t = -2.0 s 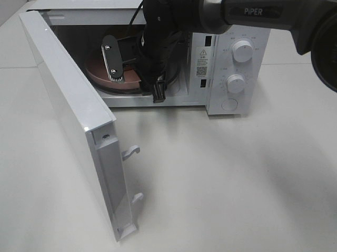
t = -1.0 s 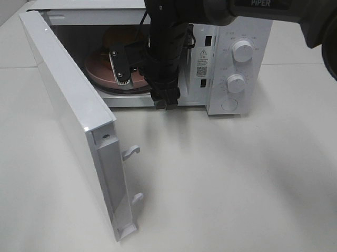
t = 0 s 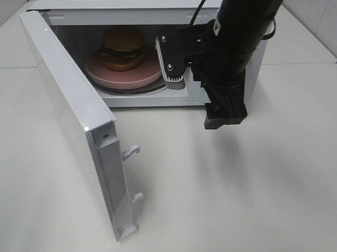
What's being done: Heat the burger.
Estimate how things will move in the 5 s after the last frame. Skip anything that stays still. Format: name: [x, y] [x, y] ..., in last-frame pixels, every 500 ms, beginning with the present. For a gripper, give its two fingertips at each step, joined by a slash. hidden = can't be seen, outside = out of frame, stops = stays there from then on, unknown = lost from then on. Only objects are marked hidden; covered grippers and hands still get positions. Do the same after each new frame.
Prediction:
right gripper: [209, 127]/[212, 114] [267, 143]/[273, 126] [311, 145]/[318, 128] outside outside outside outside outside outside outside outside

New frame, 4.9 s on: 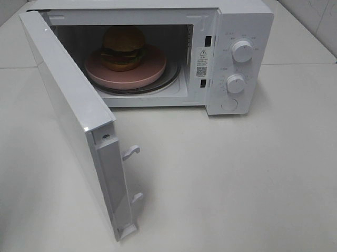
white microwave door: [75, 119] [75, 119] [75, 119] [75, 119] [81, 116] [99, 105] [112, 95] [119, 83] [125, 73] [127, 67] [127, 66]
left gripper: outside outside outside outside [49, 87]/[51, 92] [58, 86]/[59, 91] [74, 77]/[76, 81] [78, 64]/[79, 68] [81, 56]/[83, 59] [99, 65]/[101, 69] [126, 62]/[128, 65]

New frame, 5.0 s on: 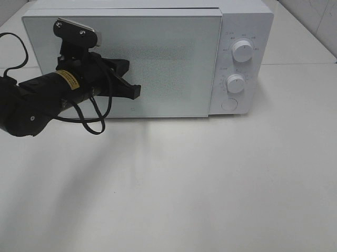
left gripper: [126, 62]/[128, 65] [149, 56]/[152, 59] [155, 51]/[158, 53] [153, 55]/[156, 58] [114, 60]/[117, 64] [65, 65]/[70, 69] outside outside outside outside outside

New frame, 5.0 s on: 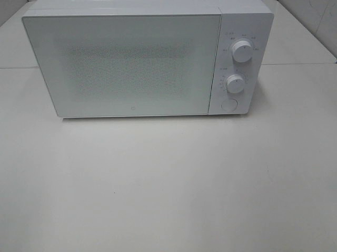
right gripper: outside outside outside outside outside outside outside outside [265, 78]/[312, 76] [238, 79]/[281, 78] [221, 81]/[260, 80]

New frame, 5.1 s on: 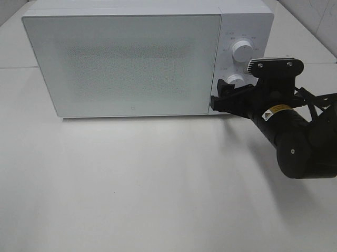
right gripper: [220, 82]/[259, 81] [217, 84]/[256, 83] [217, 84]/[254, 83] [218, 84]/[253, 83] [219, 84]/[252, 83] [224, 84]/[247, 83] [226, 84]/[245, 83] [229, 78]/[243, 90] [235, 75]/[235, 93] [238, 75]/[231, 93] [239, 75]/[229, 93]

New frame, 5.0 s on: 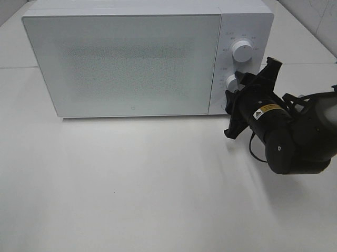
right gripper: [239, 75]/[229, 93] [239, 75]/[229, 93] [239, 75]/[229, 93] [239, 74]/[228, 94] [239, 74]/[226, 97] [239, 73]/[223, 102] [241, 75]/[223, 103] [244, 73]/[232, 103] [253, 61]/[253, 93] [258, 52]/[273, 82] [232, 82]/[236, 79]

